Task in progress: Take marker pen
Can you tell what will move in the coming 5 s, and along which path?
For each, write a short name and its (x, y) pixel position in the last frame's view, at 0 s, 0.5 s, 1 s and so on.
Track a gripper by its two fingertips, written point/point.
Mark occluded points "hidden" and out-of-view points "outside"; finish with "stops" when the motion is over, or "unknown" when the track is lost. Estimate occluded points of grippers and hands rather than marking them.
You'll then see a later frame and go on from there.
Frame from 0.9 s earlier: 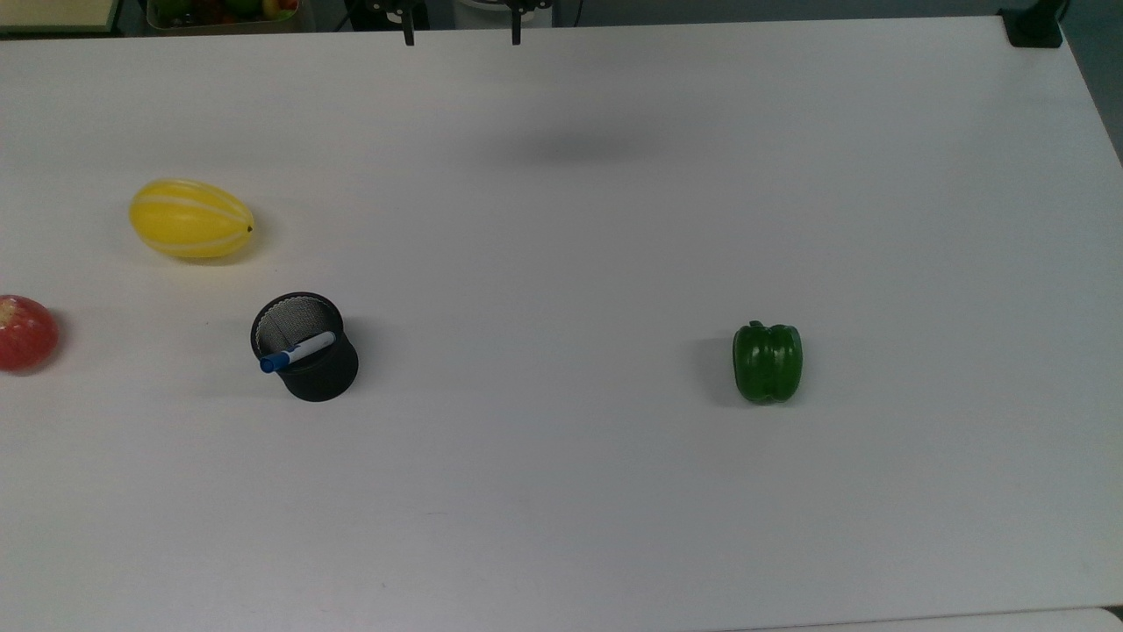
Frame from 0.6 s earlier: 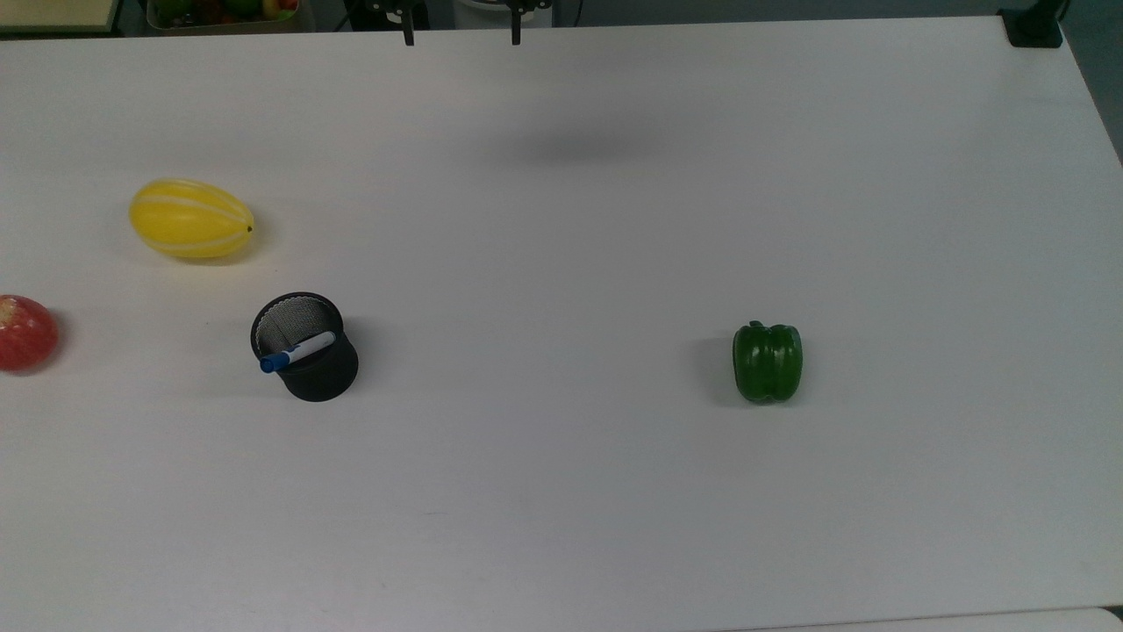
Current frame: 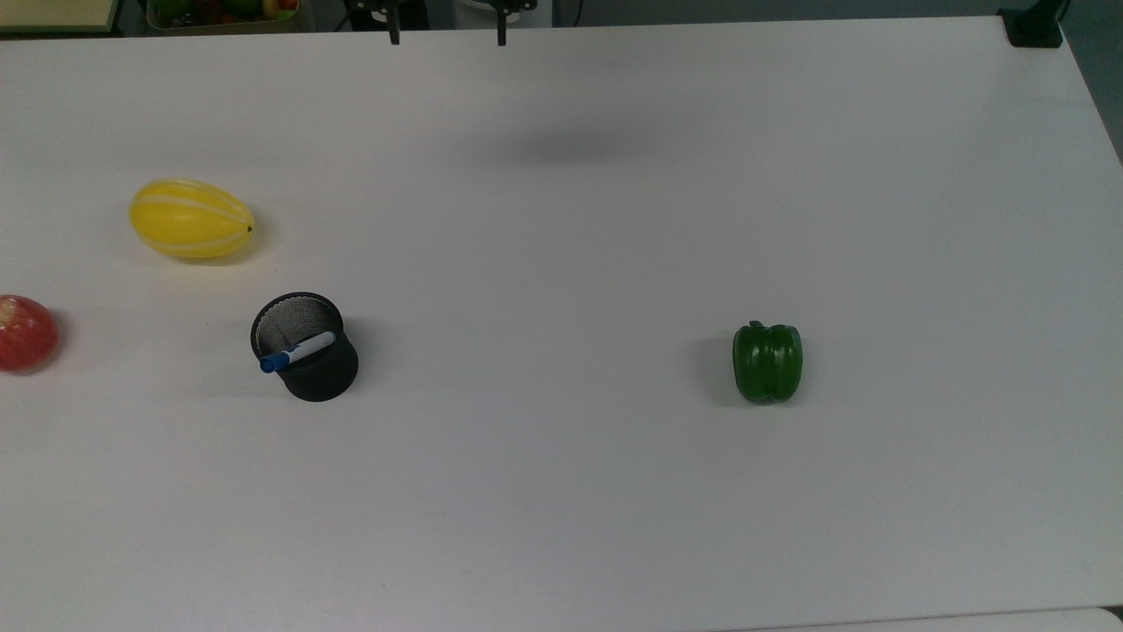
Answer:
white marker with blue cap: (298, 351) (298, 351) (298, 351) (298, 351) (298, 351) (298, 351) (293, 348) (288, 346) (257, 330) (237, 295) (363, 212)
gripper: (400, 39)/(496, 40) (342, 55)/(437, 62) (276, 155)/(371, 168) (230, 267)/(322, 284) (220, 330)/(306, 347) (235, 360)/(289, 371) (252, 375)/(275, 380) (254, 377)/(271, 381) (228, 360)/(246, 364) (187, 308)/(207, 312) (347, 256)/(367, 258)

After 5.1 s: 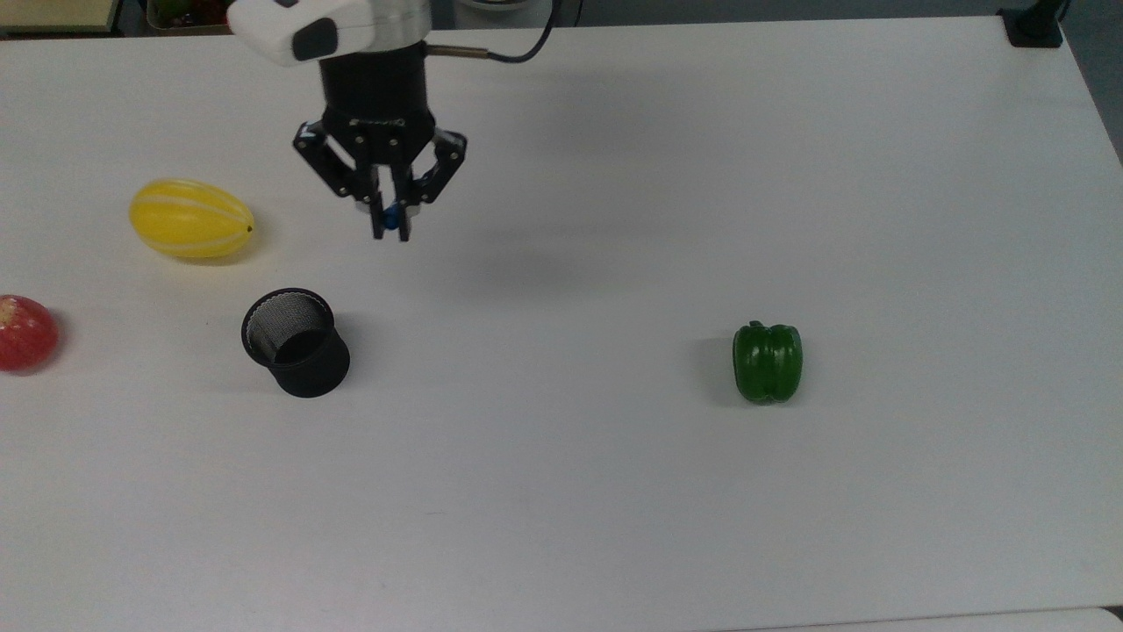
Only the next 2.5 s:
white marker with blue cap: (388, 197) (489, 129) (522, 138) (537, 201) (538, 243) (538, 257)
gripper: (379, 235)/(398, 237) (494, 145)/(512, 145) (514, 166)/(530, 166) (535, 236)/(550, 236) (539, 255)/(563, 256) (510, 251)/(587, 251)

